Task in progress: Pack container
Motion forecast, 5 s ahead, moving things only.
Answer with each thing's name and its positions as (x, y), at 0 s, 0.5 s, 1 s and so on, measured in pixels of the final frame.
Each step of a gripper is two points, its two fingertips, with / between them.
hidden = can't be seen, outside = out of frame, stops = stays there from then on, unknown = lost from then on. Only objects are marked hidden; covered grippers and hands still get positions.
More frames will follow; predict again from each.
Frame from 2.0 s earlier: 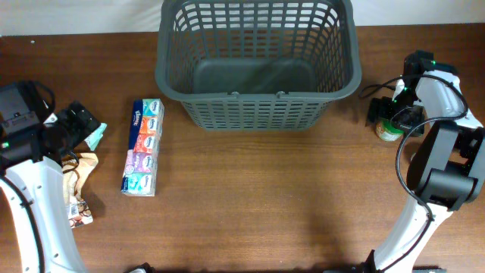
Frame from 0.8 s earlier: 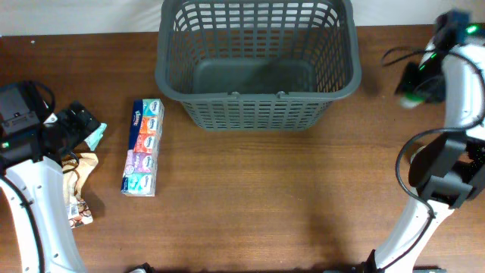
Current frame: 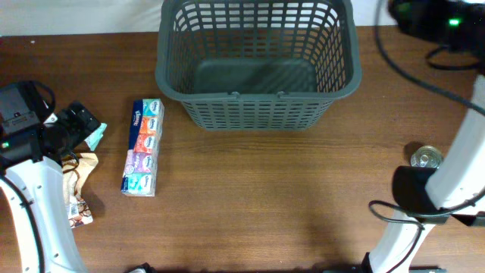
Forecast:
small jar with green lid: hidden (302, 12) hidden hidden hidden hidden (307, 74) (305, 74) (302, 77) (299, 82) (297, 85)
robot's right gripper: (384, 6)/(407, 12) (298, 21)/(322, 21) (288, 56)/(309, 55) (285, 70)/(305, 69) (285, 81)/(304, 80) (293, 86)/(312, 86) (295, 72)/(314, 73) (293, 71)/(312, 72) (291, 75)/(310, 75) (290, 80)/(309, 81) (286, 79)/(313, 81)

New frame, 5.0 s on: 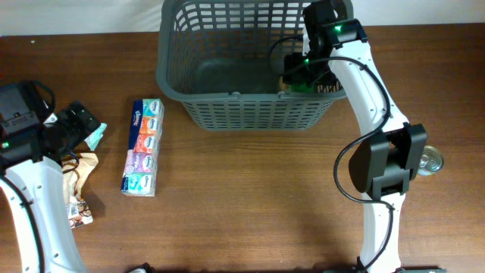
small jar with green lid: (297, 85) (272, 82) (265, 80) stops
robot's right gripper: (286, 79)/(313, 81) (283, 76)/(310, 78) (284, 19)/(319, 22) (381, 8)/(424, 20) (467, 48)/outside (451, 114)/outside (458, 135)/outside (436, 141)/(466, 172) (417, 156)/(445, 183) (417, 144)/(443, 171) (416, 145)/(445, 170)

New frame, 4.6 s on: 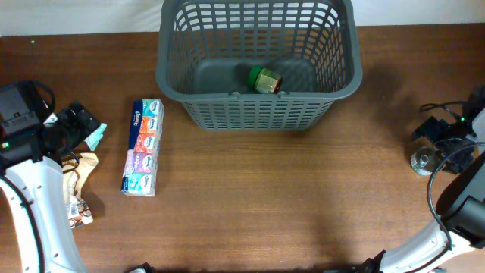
tin can with pull tab: (427, 160) (427, 160) (427, 160) (427, 160) (427, 160) (427, 160) (428, 161) (428, 162) (407, 151) (384, 139) (361, 129)
robot's right gripper: (415, 142)/(442, 168) (417, 145)/(446, 170) (416, 145)/(446, 170) (412, 149)/(441, 173) (410, 148)/(439, 171) (407, 151)/(435, 174) (417, 155)/(443, 180) (410, 151)/(437, 175) (411, 152)/(436, 174) (425, 149)/(436, 159) (409, 152)/(436, 176)

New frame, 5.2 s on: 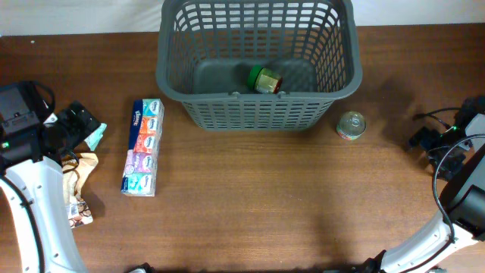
robot's right gripper: (408, 151)/(434, 175) (401, 145)/(428, 167) (373, 122)/(404, 137) (381, 104)/(413, 118) (367, 104)/(400, 115) (356, 105)/(389, 113) (350, 108)/(383, 115) (345, 116)/(377, 122) (339, 117)/(372, 121) stops

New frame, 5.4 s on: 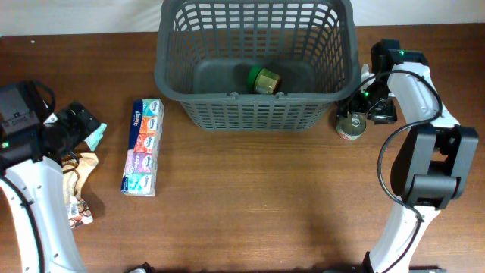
tin can with pull tab: (351, 125) (351, 125) (351, 125) (352, 125) (361, 126) (363, 127) (365, 127) (368, 128) (371, 128) (374, 129) (375, 129)
robot's right gripper: (339, 119)/(372, 122) (342, 120)/(375, 123) (339, 127)/(372, 130) (340, 127)/(373, 130) (350, 128)/(383, 133) (351, 127)/(384, 132) (349, 130)/(382, 135) (350, 130)/(383, 135) (361, 131)/(394, 139) (361, 130)/(394, 138) (358, 129)/(390, 136)

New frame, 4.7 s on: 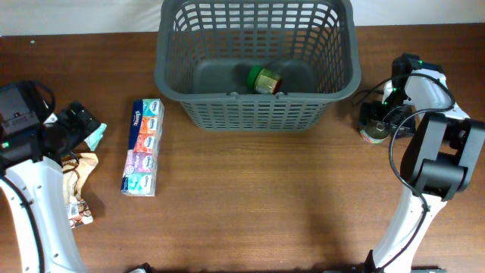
tin can with pull tab: (375, 129) (375, 129) (375, 129) (375, 129) (375, 129) (376, 130) (376, 130) (376, 131) (376, 131) (378, 129) (392, 110)
robot's right gripper: (361, 129)/(393, 137) (353, 129)/(385, 134) (352, 129)/(384, 134) (353, 131)/(386, 136) (359, 132)/(392, 139) (363, 133)/(387, 138) (364, 133)/(386, 138) (364, 133)/(386, 137) (365, 133)/(386, 137) (365, 134)/(385, 138) (376, 110)/(397, 115)

